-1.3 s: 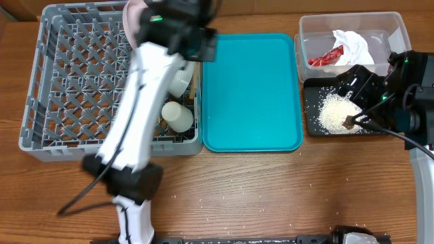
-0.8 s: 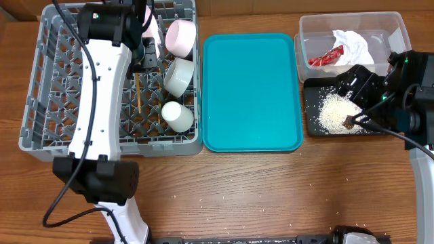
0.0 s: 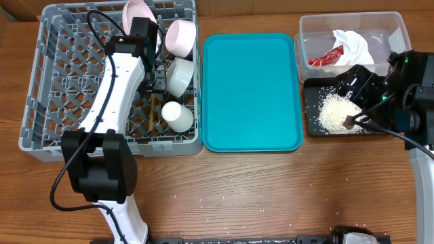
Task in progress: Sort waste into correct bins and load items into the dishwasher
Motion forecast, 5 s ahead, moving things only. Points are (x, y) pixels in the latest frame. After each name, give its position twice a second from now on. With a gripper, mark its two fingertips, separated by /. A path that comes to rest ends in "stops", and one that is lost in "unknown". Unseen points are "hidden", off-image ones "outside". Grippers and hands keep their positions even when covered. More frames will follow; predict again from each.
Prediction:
robot's left gripper: (138, 90)/(158, 90) (138, 82)/(160, 80) (109, 83)/(137, 79) (125, 109)/(156, 103) (132, 123)/(167, 116) (138, 123)/(172, 117) (131, 106)/(170, 114) (134, 107)/(172, 115) (146, 114)/(180, 122) (147, 123)/(181, 132) (148, 150)/(182, 162)
robot's right gripper: (336, 80)/(365, 101) (336, 80)/(365, 101) (336, 80)/(365, 101) (336, 80)/(365, 101) (336, 80)/(365, 101) (336, 80)/(365, 101) (326, 82)/(357, 101) (309, 138)/(341, 142) (306, 153)/(337, 158) stops

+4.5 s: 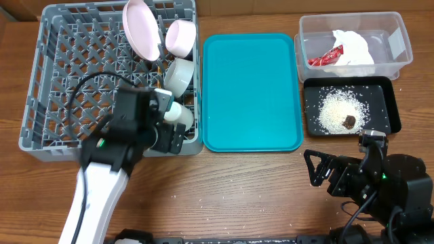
robot's left gripper: (147, 123)/(181, 132) (148, 151)/(182, 162) (149, 153)/(183, 164) (149, 153)/(183, 164) (150, 154)/(183, 165) (150, 154)/(183, 165) (150, 155)/(183, 166) (140, 135)/(176, 146) (135, 140)/(172, 148) stops
robot's right gripper: (306, 153)/(337, 158) (306, 153)/(337, 158) (306, 153)/(337, 158) (307, 157)/(337, 157) (302, 140)/(337, 130) (301, 144)/(335, 135) stops

